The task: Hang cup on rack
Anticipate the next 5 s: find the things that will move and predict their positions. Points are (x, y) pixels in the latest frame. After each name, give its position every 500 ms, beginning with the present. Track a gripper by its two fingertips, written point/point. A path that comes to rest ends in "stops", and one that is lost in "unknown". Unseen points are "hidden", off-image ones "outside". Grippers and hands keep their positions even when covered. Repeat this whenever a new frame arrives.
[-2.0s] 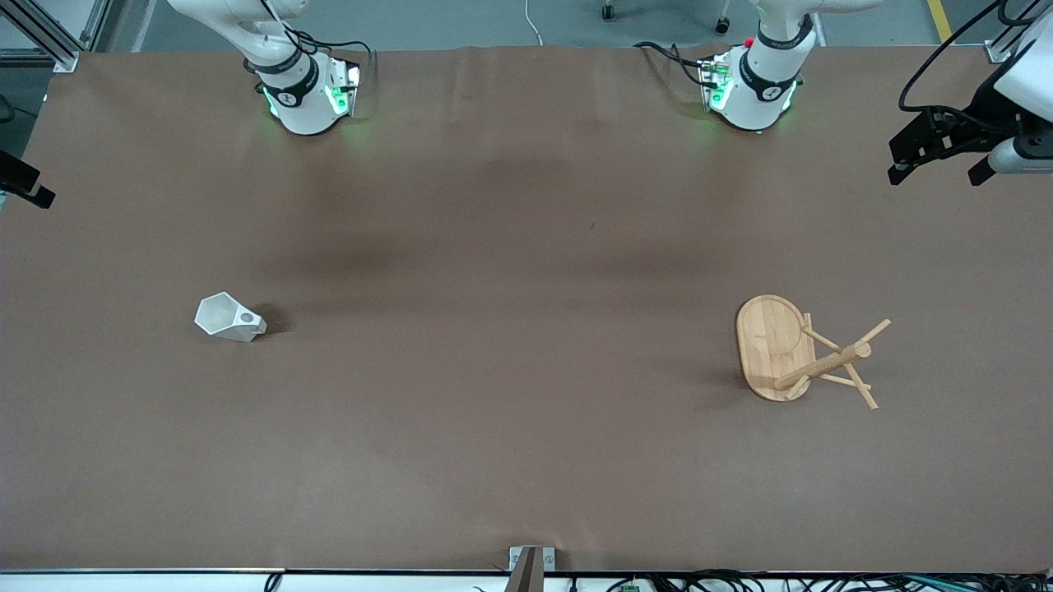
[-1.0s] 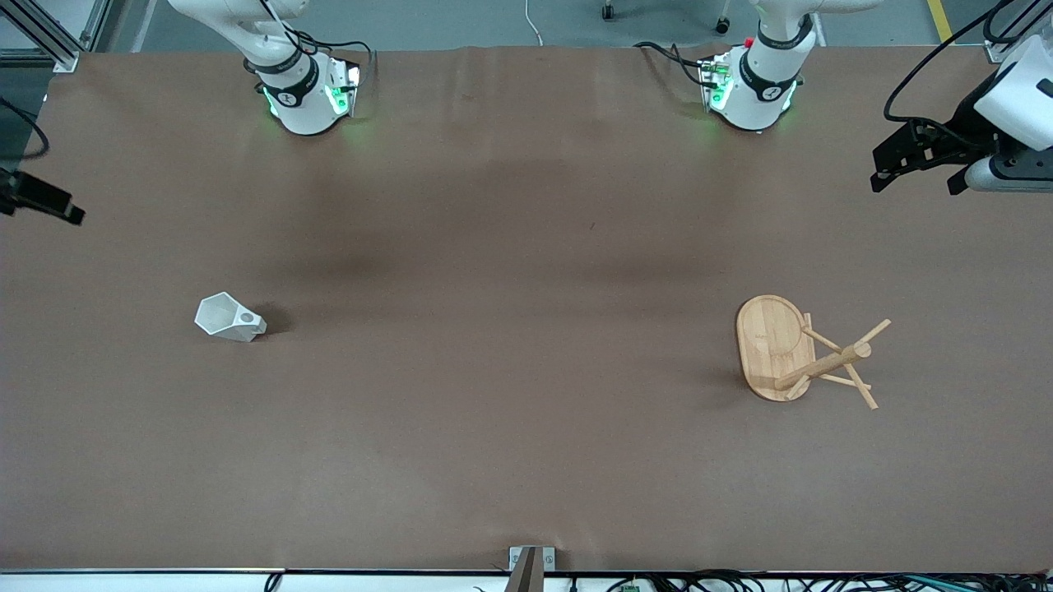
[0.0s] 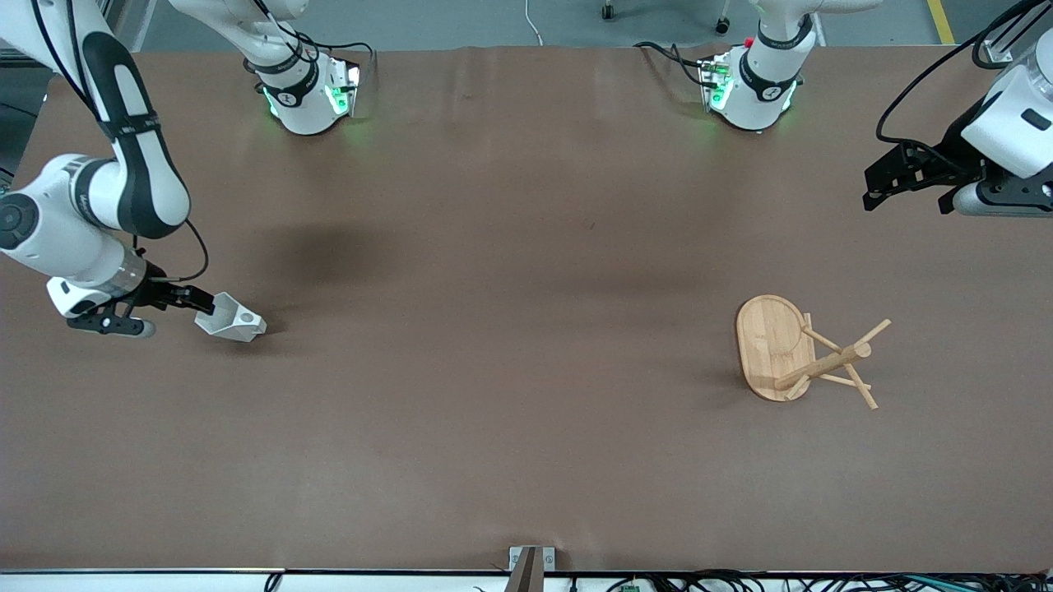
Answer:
white faceted cup: (229, 317) (229, 317) (229, 317) (229, 317) (235, 304) (335, 279) (426, 243) (477, 213) (492, 201) stops
robot's left gripper: (868, 205)/(938, 208) (868, 207)/(938, 209) (855, 204)/(924, 208) (826, 197)/(895, 205) (761, 187)/(828, 203) (624, 123)/(680, 160) (526, 84)/(568, 133) (499, 95)/(525, 150) (501, 128)/(517, 184) (511, 156)/(524, 212) (505, 160)/(514, 215)
robot's right gripper: (164, 305)/(208, 310) (181, 312)/(222, 315) (199, 317)/(220, 318) (207, 318)/(209, 318) (212, 307)/(214, 307) (319, 283)/(321, 283) (421, 249)/(421, 248) (470, 218)/(470, 217) (486, 204)/(486, 204) (488, 201)/(488, 200) (493, 197)/(493, 196)

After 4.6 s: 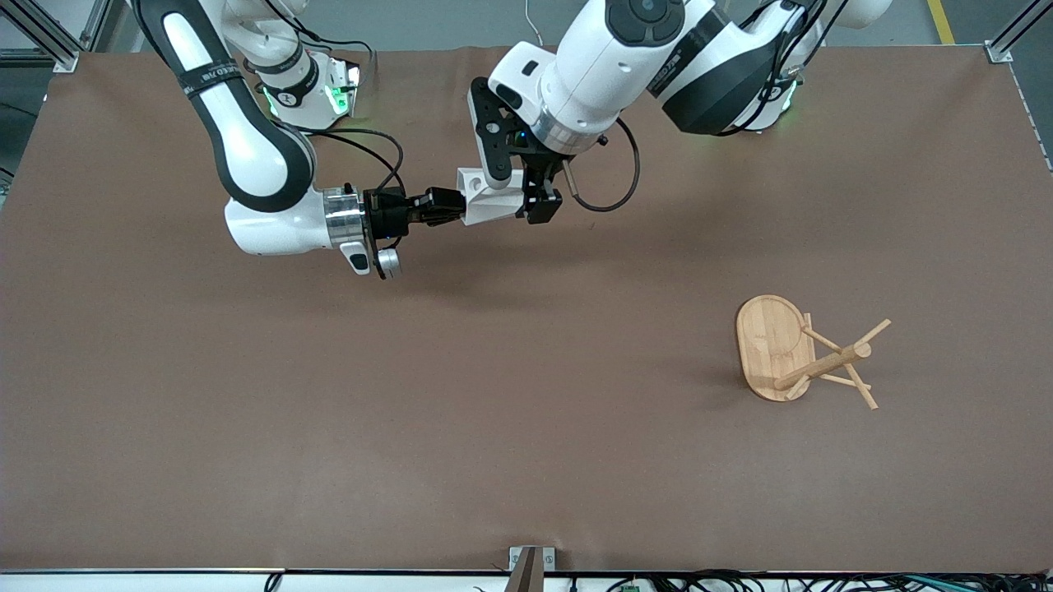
white faceted cup: (494, 196) (495, 198) (497, 201) (498, 204) (534, 240) (583, 276) (640, 287) (686, 286) (716, 298) (741, 314) (766, 332)
robot's left gripper: (507, 156)/(520, 213) (503, 164)/(512, 218) (501, 174)/(507, 218) (507, 182)/(515, 226) (538, 210)/(550, 254) (584, 248)/(603, 292) (637, 251)/(675, 286) (674, 255)/(715, 282) (708, 270)/(747, 288) (727, 291)/(766, 305) (747, 309)/(786, 322)
robot's right gripper: (488, 201)/(489, 200) (493, 197)/(493, 196) (491, 202)/(491, 202) (490, 197)/(492, 189) (446, 214)/(455, 194) (316, 231)/(348, 218) (154, 253)/(205, 250) (40, 188)/(106, 191) (9, 191)/(75, 200) outside/(58, 199) outside/(50, 199)

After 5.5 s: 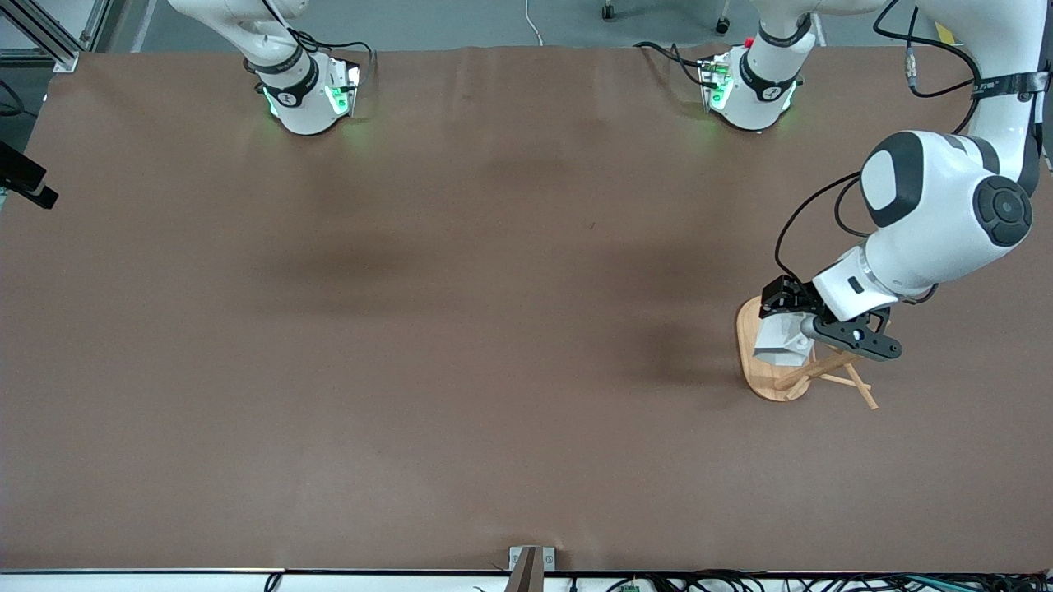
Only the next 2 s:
white faceted cup: (783, 337) (794, 340) (804, 364) stops
robot's left gripper: (764, 314)/(803, 328) (775, 318)/(814, 331) (781, 321)/(831, 336) (831, 283)/(888, 292) (910, 229)/(982, 235)

